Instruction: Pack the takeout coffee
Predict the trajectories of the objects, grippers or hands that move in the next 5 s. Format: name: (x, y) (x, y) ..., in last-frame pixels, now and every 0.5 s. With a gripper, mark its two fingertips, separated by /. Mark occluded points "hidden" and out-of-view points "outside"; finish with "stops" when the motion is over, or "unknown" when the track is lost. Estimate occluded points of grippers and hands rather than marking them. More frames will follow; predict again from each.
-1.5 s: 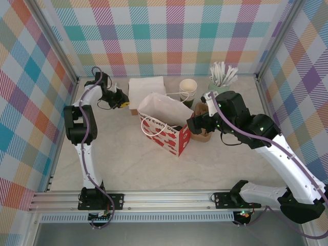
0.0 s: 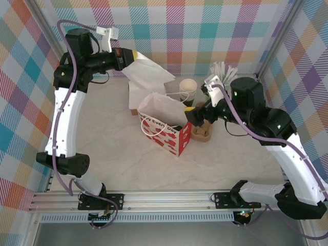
white paper napkin: (147, 71) (157, 91) (159, 90) (166, 100) (168, 107) (166, 113) (164, 118) (164, 119) stops
robot's left gripper: (137, 54)/(137, 54) (145, 68)/(145, 68) (145, 69)/(148, 70) (122, 93)/(131, 97) (111, 113)/(122, 116) (109, 116)/(121, 118) (110, 117)/(122, 119) (111, 118)/(123, 119) (99, 125)/(117, 120) (92, 138)/(111, 131) (92, 138)/(112, 133)
robot's right gripper: (186, 109)/(203, 92) (164, 90)/(177, 70) (166, 86)/(166, 86) (177, 94)/(177, 94) (171, 106)/(171, 106) (166, 112)/(166, 112) (163, 118)/(164, 117) (164, 114)/(170, 107) (198, 107)/(215, 97) (224, 128)/(246, 127) (226, 135)/(244, 140)

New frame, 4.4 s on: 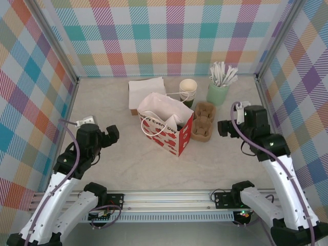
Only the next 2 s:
robot's left gripper: (93, 135)/(113, 128) (91, 140)/(110, 134) (101, 130)/(120, 129) (105, 124)/(123, 124) (105, 121)/(122, 120)
robot's right gripper: (222, 123)/(244, 120) (227, 137)/(246, 141) (220, 123)/(237, 125) (220, 119)/(238, 121) (220, 119)/(237, 120)

